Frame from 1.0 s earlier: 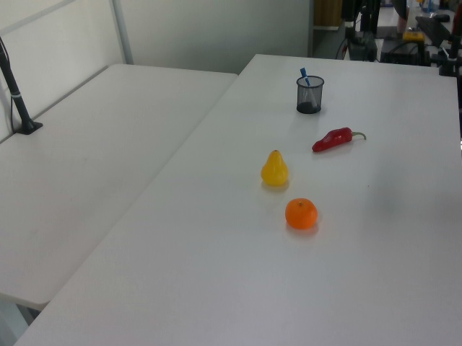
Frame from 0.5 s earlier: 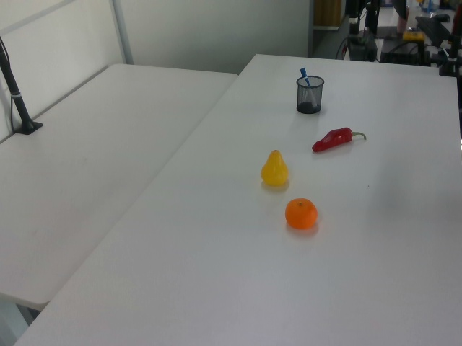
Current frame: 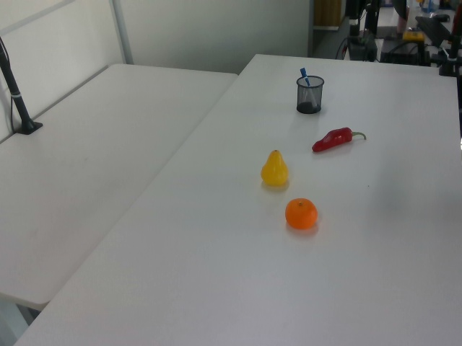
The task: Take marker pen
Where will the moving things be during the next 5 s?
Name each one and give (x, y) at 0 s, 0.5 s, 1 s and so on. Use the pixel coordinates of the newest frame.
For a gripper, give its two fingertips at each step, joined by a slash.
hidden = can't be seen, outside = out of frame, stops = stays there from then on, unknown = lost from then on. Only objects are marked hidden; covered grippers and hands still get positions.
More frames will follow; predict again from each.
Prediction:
blue and white marker pen: (310, 89) (310, 89) (310, 89) (310, 89) (310, 89) (310, 89) (310, 89) (311, 88) (308, 84) (298, 53) (314, 72)
gripper: (369, 29)/(354, 35) (346, 35)/(331, 42) (323, 35)/(305, 41) (314, 47)/(295, 53) (316, 53)/(300, 58) (313, 59)/(298, 64) (311, 65)/(298, 70) (304, 69)/(301, 70) (300, 63)/(297, 64) (289, 22)/(286, 23) (300, 49)/(297, 50)

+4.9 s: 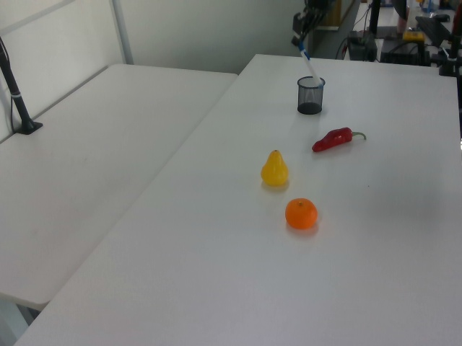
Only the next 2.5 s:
blue and white marker pen: (310, 66) (345, 126) (357, 167) (357, 174) stops
gripper: (298, 42)/(295, 43) (322, 115)/(320, 117) (330, 158)/(329, 160) (331, 163)/(329, 170) (326, 141)/(321, 155) (356, 71)/(348, 80)

